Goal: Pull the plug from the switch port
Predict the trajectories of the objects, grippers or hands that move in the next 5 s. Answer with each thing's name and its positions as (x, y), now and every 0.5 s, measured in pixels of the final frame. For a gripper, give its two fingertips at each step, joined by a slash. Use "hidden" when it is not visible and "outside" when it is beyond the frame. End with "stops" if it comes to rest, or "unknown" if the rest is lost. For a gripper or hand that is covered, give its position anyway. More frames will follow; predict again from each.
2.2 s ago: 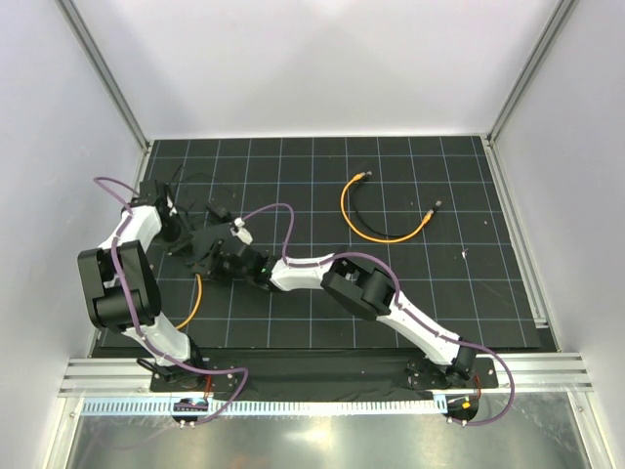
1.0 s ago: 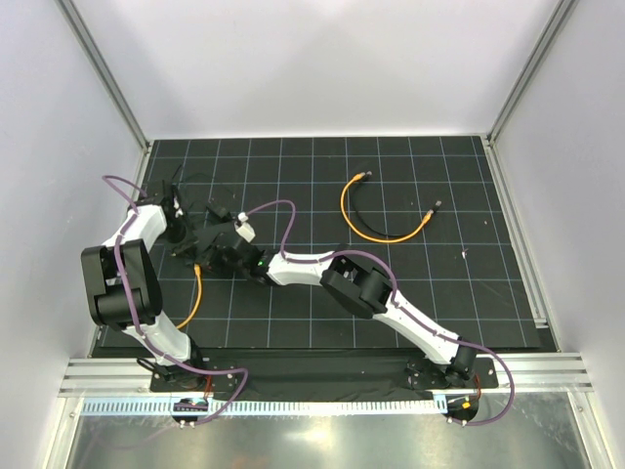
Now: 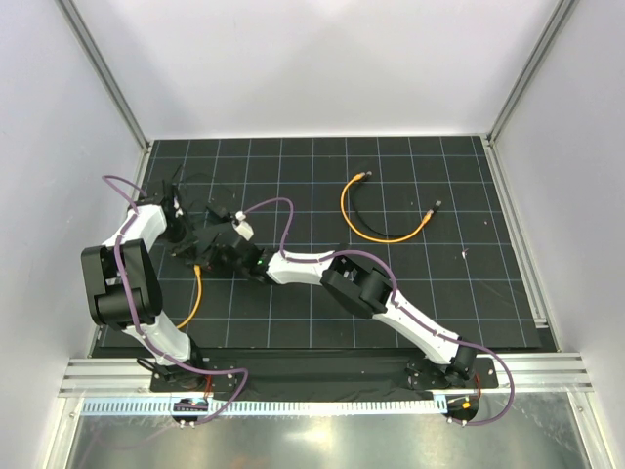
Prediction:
orange ethernet cable: (176, 307) (176, 307) (176, 307) (175, 306) (174, 306) (174, 307) (178, 310) (183, 305) (202, 254) (306, 188) (352, 189)
robot's left gripper: (193, 255)/(194, 255) (193, 255)/(194, 255) (193, 255)/(194, 254) (193, 255)/(194, 254) (193, 255)/(194, 254) (194, 255)/(195, 254) (195, 254)/(195, 254) (163, 234)/(173, 228) (131, 236)/(149, 222) (138, 237)/(155, 224) (149, 236)/(165, 224)
robot's right gripper: (197, 262)/(203, 265) (196, 263)/(203, 267) (196, 263)/(202, 267) (198, 265)/(201, 266) (198, 264)/(200, 266) (198, 266)/(201, 268) (203, 274)/(205, 275) (209, 266)/(211, 267) (222, 199)/(223, 199) (347, 123)/(347, 124) (388, 163)/(390, 165)

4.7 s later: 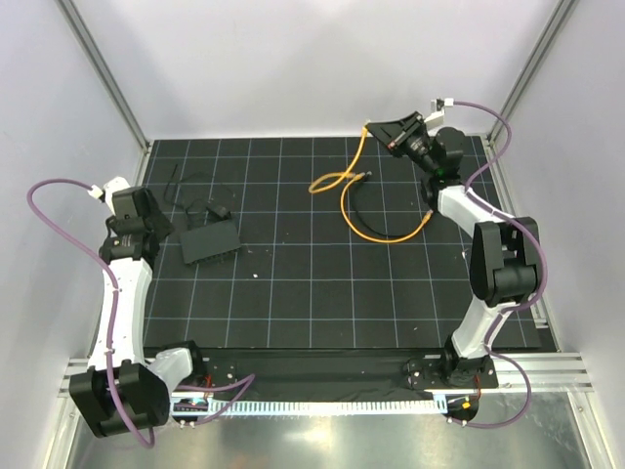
orange ethernet cable: (343, 165) (357, 201) (360, 209) stops
black network switch: (210, 241) (210, 241) (210, 241) (210, 241) (209, 244) (207, 247) (206, 254) (206, 264) (206, 267) stops
robot's left gripper: (143, 236)/(160, 224) (150, 235)/(166, 224) (154, 237)/(171, 226) (162, 238)/(178, 227) (166, 239)/(181, 228) (166, 239)/(181, 228) (166, 243)/(180, 232) (169, 226)/(181, 219) (180, 227)/(189, 223) (184, 234)/(192, 231) (184, 240)/(190, 238)
robot's right gripper: (367, 127)/(367, 128) (400, 191)/(401, 193) (396, 190)/(416, 197) (266, 210)/(284, 205) (237, 239)/(249, 236) (232, 240)/(239, 238) (231, 265)/(236, 262) (233, 250)/(245, 244) (232, 248)/(243, 244) (226, 254)/(236, 251) (221, 261)/(230, 258)

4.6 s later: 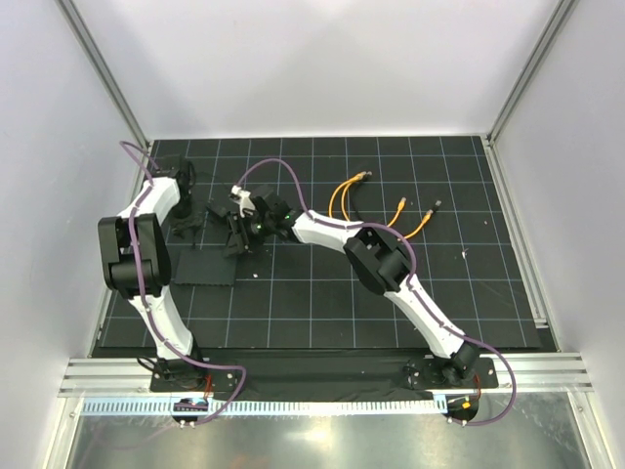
black network switch: (206, 267) (204, 269) (202, 272) (200, 275) (198, 280) (197, 285) stops
robot's left gripper: (184, 236)/(192, 233) (184, 242)/(190, 240) (182, 236)/(188, 235) (181, 236)/(187, 234) (182, 237)/(187, 235) (182, 244)/(189, 242) (184, 251)/(189, 250) (183, 256)/(192, 254) (184, 260)/(189, 260) stops
robot's right gripper: (224, 257)/(234, 253) (218, 263)/(227, 259) (208, 268)/(218, 261) (198, 267)/(207, 260) (196, 272)/(202, 267) (220, 240)/(230, 238) (228, 260)/(238, 255) (225, 270)/(236, 264) (227, 271)/(237, 264) (212, 291)/(221, 281) (205, 296)/(212, 288)

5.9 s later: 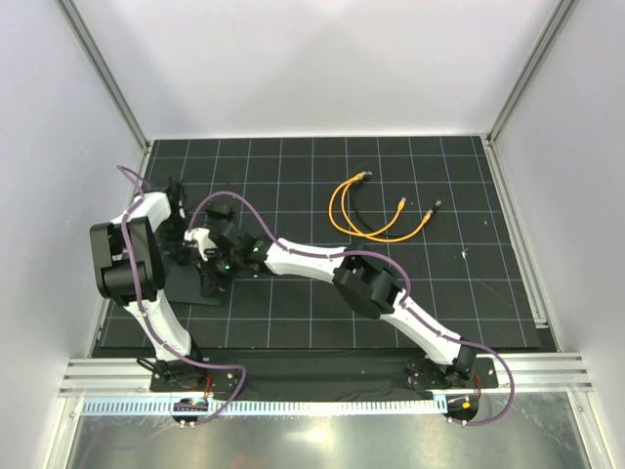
black network switch: (193, 285) (193, 284) (193, 280) (197, 271) (207, 249) (208, 251) (212, 255) (214, 261) (207, 266) (194, 272) (199, 271)
robot's left gripper: (182, 262)/(184, 261) (182, 261)/(184, 261) (183, 255)/(185, 255) (184, 250)/(186, 249) (180, 225)/(181, 225) (184, 239)/(185, 238) (191, 239)/(192, 238) (194, 243)/(195, 243) (190, 246)/(191, 246) stops
robot's right gripper: (204, 295)/(205, 293) (202, 295)/(203, 294) (203, 293)/(204, 291) (202, 291)/(204, 289) (211, 298)/(213, 296) (230, 257)/(237, 252) (233, 228)/(243, 224) (228, 240)/(239, 236) (227, 255)/(236, 251) (220, 273)/(231, 265) (214, 257)/(225, 247)

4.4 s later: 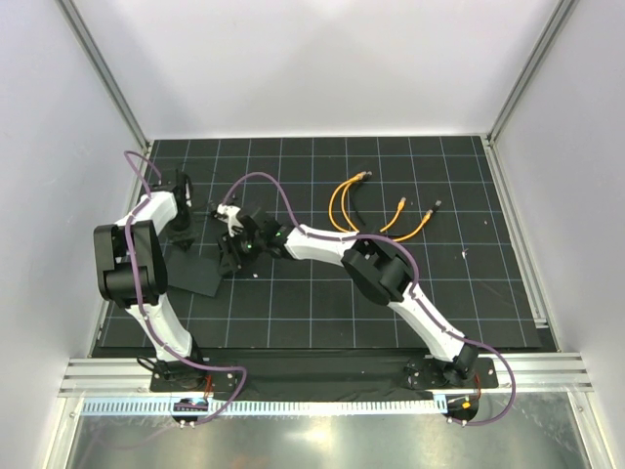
robot's right gripper: (220, 274)/(229, 267) (215, 255)/(226, 244) (210, 266)/(219, 257) (207, 269)/(213, 262) (199, 267)/(207, 259) (214, 248)/(229, 241) (206, 258)/(219, 245) (208, 270)/(220, 250) (196, 270)/(206, 253) (199, 266)/(202, 261) (198, 263)/(199, 262)

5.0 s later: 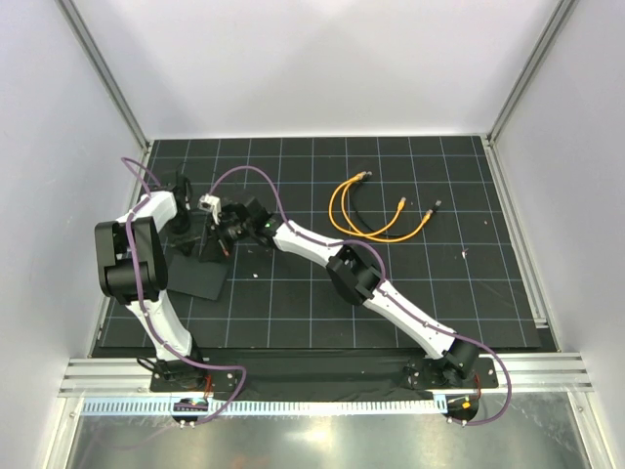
robot's left gripper: (190, 251)/(190, 251) (190, 251)/(190, 251) (189, 250)/(189, 250) (186, 243)/(196, 238) (167, 234)/(175, 228) (173, 275)/(184, 261) (170, 279)/(178, 268) (171, 280)/(178, 271) (175, 279)/(179, 274) (179, 277)/(180, 275) (163, 273)/(172, 263)
robot's right gripper: (198, 264)/(199, 263) (196, 267)/(197, 266) (200, 267)/(201, 266) (200, 249)/(202, 248) (205, 233)/(207, 233) (197, 257)/(201, 256) (203, 264)/(207, 264) (205, 264)/(209, 266) (203, 260)/(208, 262) (199, 248)/(205, 249) (199, 254)/(205, 255)

